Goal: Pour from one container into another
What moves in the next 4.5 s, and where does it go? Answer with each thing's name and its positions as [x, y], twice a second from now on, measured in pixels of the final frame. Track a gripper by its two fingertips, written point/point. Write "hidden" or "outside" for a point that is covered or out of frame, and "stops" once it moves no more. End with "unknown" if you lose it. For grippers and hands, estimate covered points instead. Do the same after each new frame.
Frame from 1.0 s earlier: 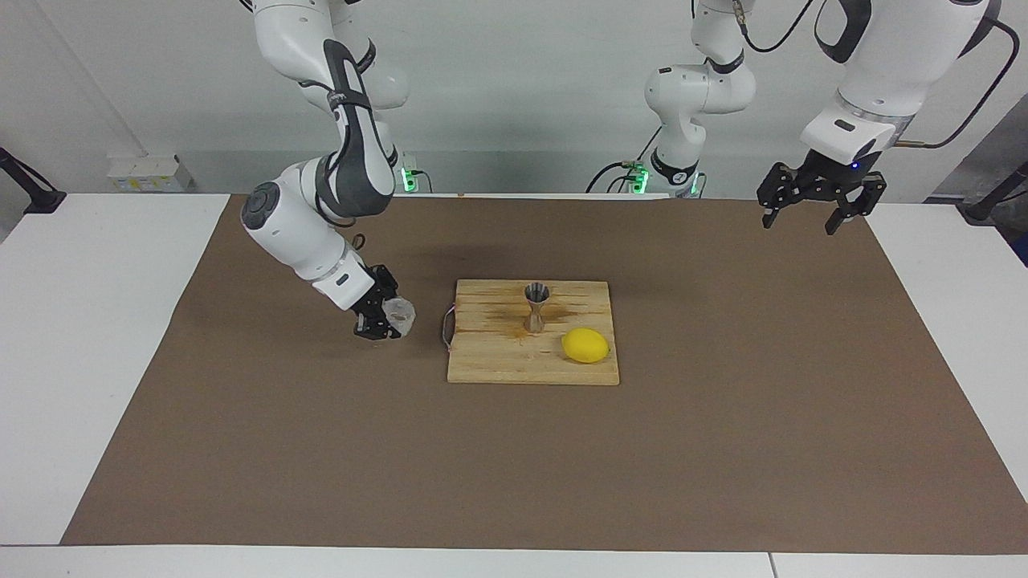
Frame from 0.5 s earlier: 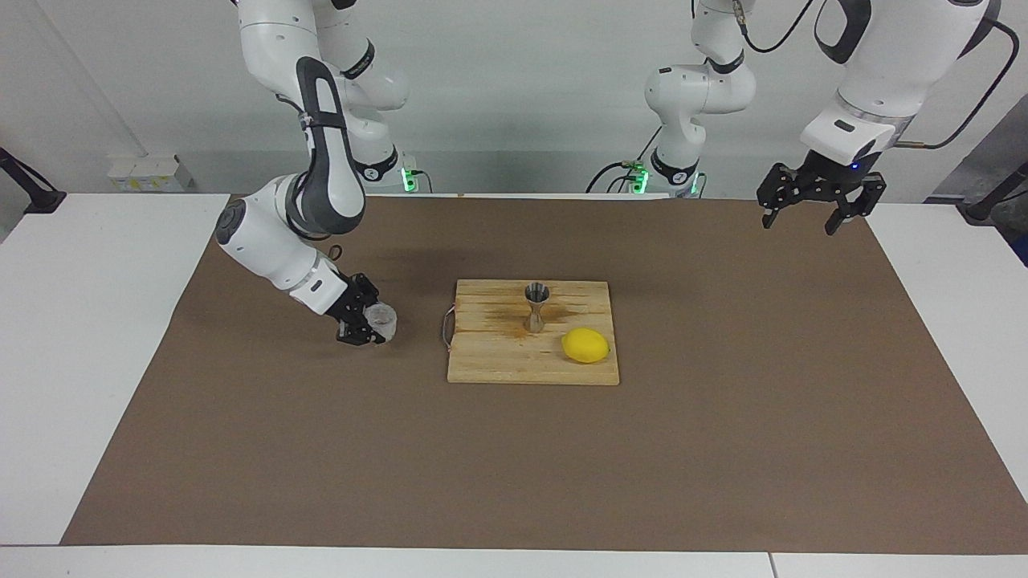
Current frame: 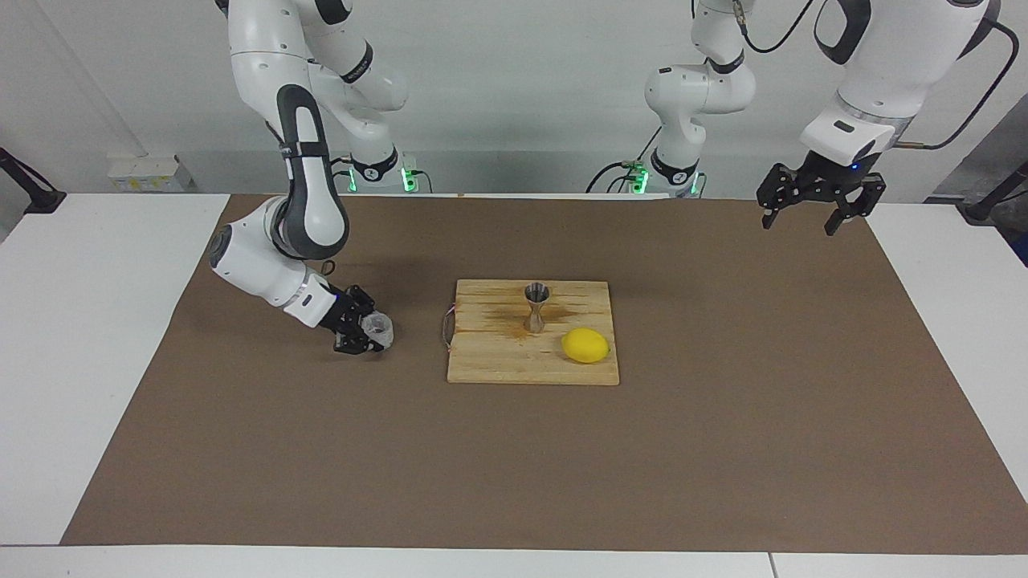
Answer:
robot's right gripper: [381, 349]/[384, 328] [376, 356]/[382, 323] [366, 353]/[374, 316] [348, 332]/[363, 294] [326, 301]/[360, 264] [323, 283]/[374, 256] [309, 257]/[368, 248] [308, 229]/[365, 232] [302, 223]/[358, 228] [293, 221]/[349, 227]

